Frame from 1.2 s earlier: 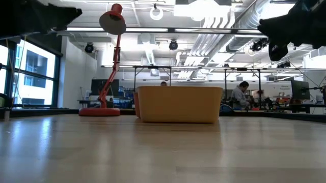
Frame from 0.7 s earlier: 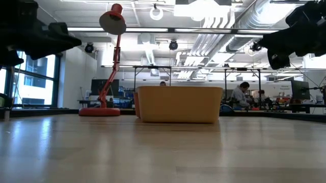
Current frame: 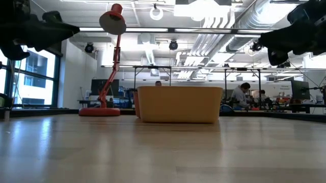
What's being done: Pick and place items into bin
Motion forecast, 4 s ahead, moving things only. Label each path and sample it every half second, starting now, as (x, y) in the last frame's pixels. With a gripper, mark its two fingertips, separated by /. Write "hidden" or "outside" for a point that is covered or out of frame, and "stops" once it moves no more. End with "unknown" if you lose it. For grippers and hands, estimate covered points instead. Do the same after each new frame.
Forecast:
robot's right gripper: (261, 36)/(258, 39) (260, 43)/(257, 46) stops

